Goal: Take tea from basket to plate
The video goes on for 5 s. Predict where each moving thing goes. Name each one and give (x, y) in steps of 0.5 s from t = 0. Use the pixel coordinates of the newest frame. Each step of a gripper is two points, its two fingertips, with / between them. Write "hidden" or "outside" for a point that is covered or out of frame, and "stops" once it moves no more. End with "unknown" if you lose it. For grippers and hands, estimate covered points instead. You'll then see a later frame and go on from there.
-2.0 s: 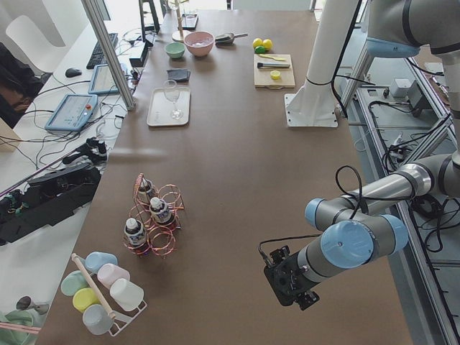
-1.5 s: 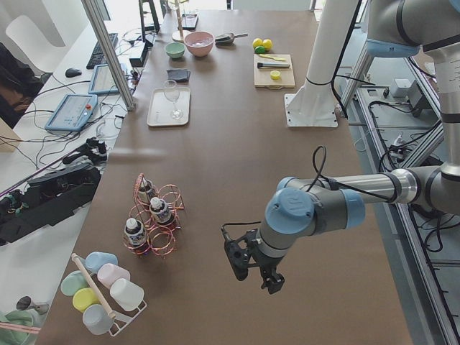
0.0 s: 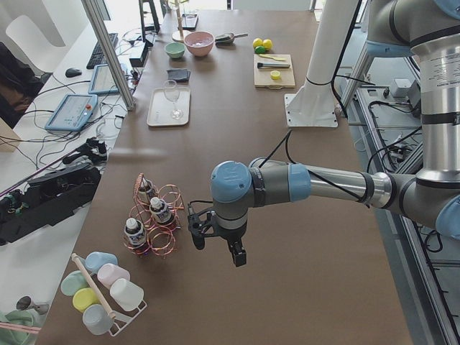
copper wire basket: (155, 216) (155, 216) (155, 216) (155, 216) (155, 216) (155, 216) (155, 216) (155, 216) (157, 214) (167, 205) (177, 196)
tea bottle with white cap: (149, 193) (149, 193) (149, 193) (149, 193) (149, 193) (149, 193) (149, 193) (149, 193) (151, 191) (158, 183) (165, 175)
tea bottle with white cap: (137, 236) (137, 236) (137, 236) (137, 236) (137, 236) (137, 236) (137, 236) (137, 236) (139, 233) (149, 223) (159, 213)
tea bottle with white cap: (162, 213) (162, 213) (162, 213) (162, 213) (162, 213) (162, 213) (162, 213) (162, 213) (165, 211) (175, 200) (184, 190)
robot's left gripper: (237, 261)/(228, 234) (233, 266)/(224, 238) (215, 253)/(198, 230) (188, 231)/(162, 220) (154, 212)/(126, 211) (142, 202)/(114, 205) (146, 195)/(118, 199) (150, 195)/(127, 198) (151, 191)/(132, 194) (145, 190)/(140, 190) (162, 167)/(156, 168)

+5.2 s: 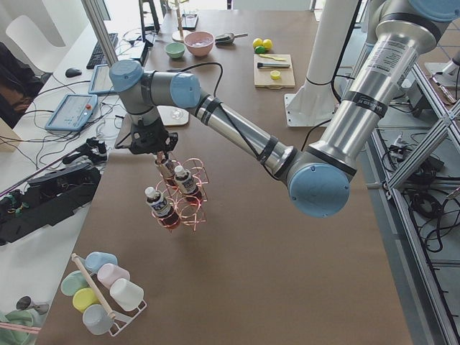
copper wire basket: (180, 193) (206, 148) (223, 107) (225, 85) (228, 88) (232, 91) (234, 93) stops
tea bottle with white cap: (168, 172) (193, 130) (209, 91) (214, 69) (218, 73) (223, 78) (226, 80) stops
tea bottle with white cap: (162, 208) (193, 163) (212, 121) (215, 98) (218, 100) (222, 102) stops
tea bottle with white cap: (188, 185) (214, 142) (230, 103) (232, 82) (236, 85) (240, 89) (242, 91) stops
robot's left gripper: (170, 153)/(165, 153) (201, 113)/(196, 114) (220, 72)/(216, 73) (228, 54)/(223, 55) (239, 58)/(235, 58) (237, 62)/(233, 63) stops
robot's right gripper: (230, 6)/outside (230, 6)/outside (230, 6)/outside (230, 6)/outside (229, 7)/(230, 0) (228, 13)/(227, 8) (226, 17)/(222, 13) (225, 23)/(217, 19) (229, 30)/(218, 28) (233, 41)/(220, 40) (237, 52)/(223, 51)

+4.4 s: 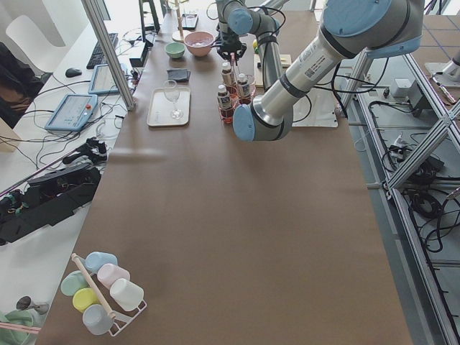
robot's right gripper: (232, 39)/(219, 38) (237, 51)/(223, 50) (238, 55)/(224, 54) (237, 61)/(222, 59) (237, 66)/(223, 63) (236, 68)/(223, 65) (233, 71)/(219, 67) (229, 72)/(217, 68) (222, 71)/(217, 69) (220, 68)/(216, 67) (223, 58)/(219, 57)

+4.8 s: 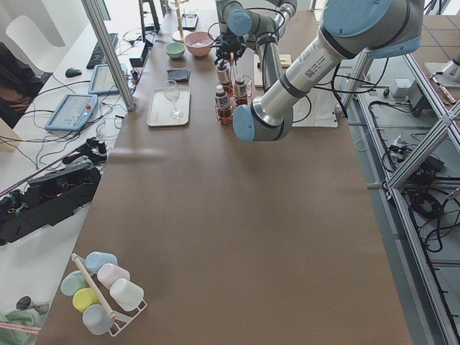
copper wire basket: (233, 93) (227, 93) (221, 94) (214, 96) (195, 123) (175, 151) (159, 178) (143, 205) (133, 214) stops
tea bottle with white cap: (224, 78) (217, 70) (210, 62) (201, 55) (184, 63) (166, 71) (169, 76) (174, 81) stops
tea bottle with white cap: (223, 104) (217, 105) (211, 107) (204, 110) (180, 137) (157, 164) (139, 192) (121, 221) (112, 233) stops
tea bottle with white cap: (241, 92) (235, 92) (230, 93) (223, 95) (203, 121) (182, 147) (166, 173) (151, 198) (140, 210) stops
robot's left gripper: (235, 66)/(231, 66) (235, 65)/(231, 66) (231, 64)/(226, 64) (213, 67)/(208, 68) (194, 96)/(189, 96) (165, 122)/(160, 122) (134, 155)/(128, 155) (119, 183)/(113, 183) (122, 187)/(106, 187) (133, 187)/(105, 184) (158, 189)/(132, 182)
robot's right gripper: (221, 64)/(217, 62) (223, 49)/(219, 47) (212, 34)/(207, 33) (193, 39)/(189, 37) (166, 48)/(163, 45) (158, 57)/(155, 54) (166, 65)/(163, 62) (171, 68)/(168, 65) (173, 70)/(169, 66) (179, 69)/(171, 61) (191, 61)/(182, 55)

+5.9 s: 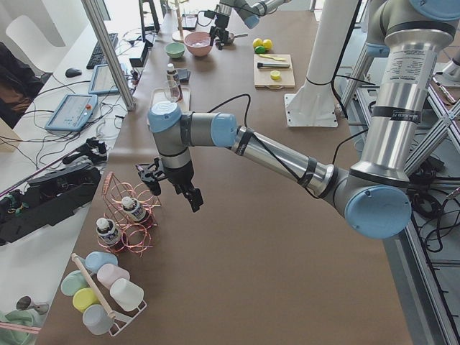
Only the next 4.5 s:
robot's left gripper: (196, 211)/(181, 194) (211, 229)/(199, 209) (226, 249)/(220, 224) (223, 255)/(221, 229) (225, 255)/(224, 229) (227, 254)/(226, 228) (228, 255)/(226, 228) (229, 256)/(227, 229) stops
robot's right gripper: (220, 50)/(212, 46) (228, 44)/(224, 39) (232, 24)/(230, 18) (235, 12)/(235, 4) stops

